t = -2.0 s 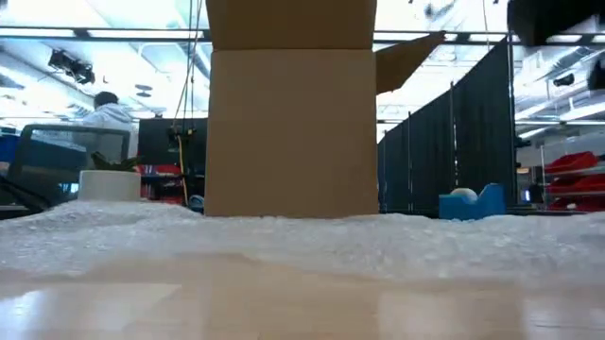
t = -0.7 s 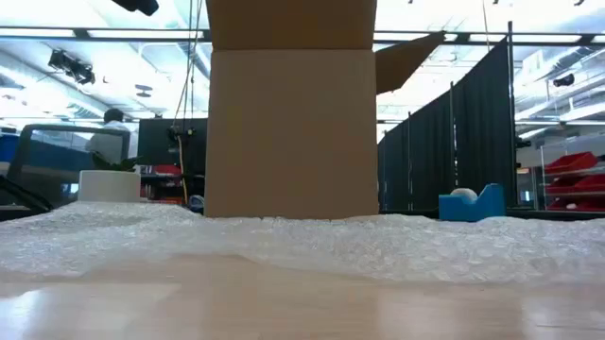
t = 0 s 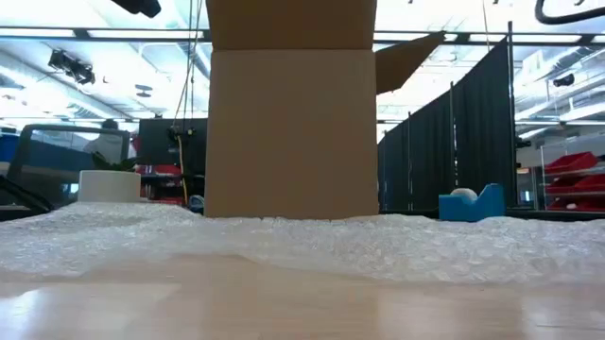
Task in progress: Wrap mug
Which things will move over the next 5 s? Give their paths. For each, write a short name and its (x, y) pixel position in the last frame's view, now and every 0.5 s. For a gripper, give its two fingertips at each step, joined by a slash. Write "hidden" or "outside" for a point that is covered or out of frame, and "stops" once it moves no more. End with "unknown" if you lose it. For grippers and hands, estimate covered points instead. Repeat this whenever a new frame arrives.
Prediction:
black mug: hidden hidden (367, 2) (348, 70) (330, 138) (307, 153) (287, 160) (284, 161) (287, 161) (294, 161) (302, 161)
left gripper: (153, 16)/(135, 12) (150, 21)/(131, 18) (94, 46)/(66, 36) (113, 44)/(91, 36) (133, 41)/(116, 36) (134, 40)/(116, 35) (122, 42)/(101, 34) (155, 62)/(139, 58) (191, 89)/(181, 88) (215, 120)/(207, 117) (238, 151)/(233, 147)
right gripper: outside outside outside outside (364, 121)/(380, 132) (351, 113)/(374, 127) (343, 91)/(358, 106) outside outside outside outside

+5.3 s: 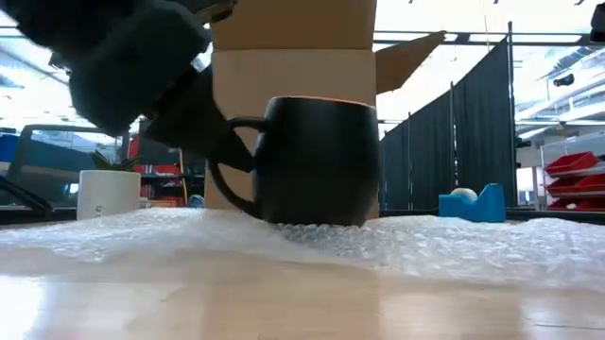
black mug: (306, 161) (341, 161) (332, 163) (324, 164) (320, 164) stops
bubble wrap sheet: (314, 241) (322, 242) (320, 244) (313, 245) (304, 246) (302, 247) (302, 247) (302, 247) (302, 247) (302, 233) (301, 219)
left gripper: (252, 170)/(249, 164) (281, 165)/(282, 158) (274, 165)/(278, 158) (259, 171)/(266, 164) (246, 178)/(255, 170) (264, 84)/(269, 78) (245, 64)/(252, 58) (227, 44)/(234, 38) outside outside outside

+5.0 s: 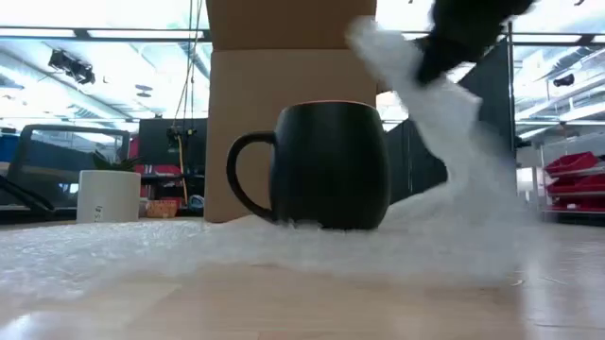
black mug: (319, 166) (320, 169) (320, 169) (320, 169) (320, 169) (320, 169) (317, 170) (315, 171) (313, 171) (309, 171) (304, 169)
bubble wrap sheet: (301, 219) (256, 212) (251, 207) (253, 200) (261, 187) (265, 178) (264, 171) (264, 164) (266, 157) (262, 149) (257, 138)
left gripper: outside (263, 19)/(268, 9) outside (320, 21)/(321, 5) (324, 21)/(329, 7) (325, 32)/(333, 20) (305, 33)/(313, 22) (285, 26)/(293, 15) (272, 19)/(280, 9) (265, 8)/(270, 1) outside
right gripper: (417, 80)/(424, 85) (328, 28)/(335, 39) (323, 28)/(332, 39) (329, 17)/(337, 28) outside outside outside outside (413, 90)/(427, 95) (367, 69)/(383, 84) (338, 38)/(352, 49)

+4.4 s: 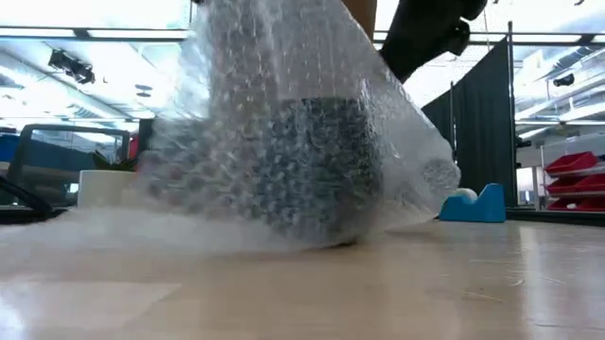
bubble wrap sheet: (263, 151) (258, 140) (254, 141) (252, 155) (251, 164) (253, 162) (255, 162) (257, 160) (267, 144) (275, 131) (277, 125)
left gripper: (265, 8)/(270, 1) outside (222, 14)/(227, 6) (199, 78)/(207, 68) (176, 130)/(189, 109) (142, 156)/(189, 41) (118, 137)/(210, 52) (178, 106)/(206, 90) (214, 47)/(222, 33) (255, 25)/(263, 14) outside
right gripper: (372, 76)/(389, 91) (344, 44)/(358, 56) (329, 11)/(343, 23) outside outside outside outside outside outside (428, 59)/(447, 72) (356, 49)/(377, 59)

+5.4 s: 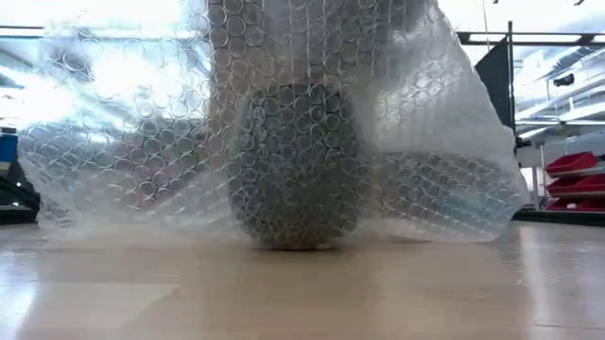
bubble wrap sheet: (268, 125) (268, 125) (267, 134) (260, 149) (248, 148) (236, 147) (225, 146) (216, 144) (206, 141) stops
left gripper: outside outside outside (203, 8)/(214, 2) (146, 20)/(159, 10) (88, 33)/(105, 17) (43, 42)/(61, 24) outside outside outside outside
right gripper: (326, 59)/(354, 66) (317, 33)/(340, 42) outside outside outside outside (318, 54)/(327, 64) (304, 70)/(318, 81) (290, 85)/(308, 98) (279, 94)/(300, 108) (273, 92)/(293, 106)

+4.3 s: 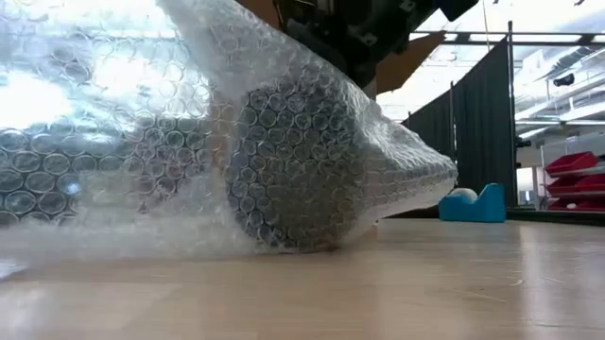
bubble wrap sheet: (200, 140) (202, 139) (204, 138) (208, 138) (216, 138) (223, 139) (230, 141) (235, 144) (239, 148) (242, 153) (245, 159)
left gripper: outside outside outside outside outside (234, 76)/(260, 59) (226, 79)/(262, 66) (218, 78)/(265, 70) (225, 54)/(267, 52) (246, 63)/(277, 59) (260, 93)/(286, 88)
right gripper: (282, 94)/(302, 109) (276, 93)/(296, 107) (270, 91)/(289, 105) (265, 91)/(284, 104) (269, 96)/(287, 106) (273, 101)/(291, 108) (272, 101)/(289, 108) (268, 90)/(285, 98) (260, 39)/(279, 49) outside outside

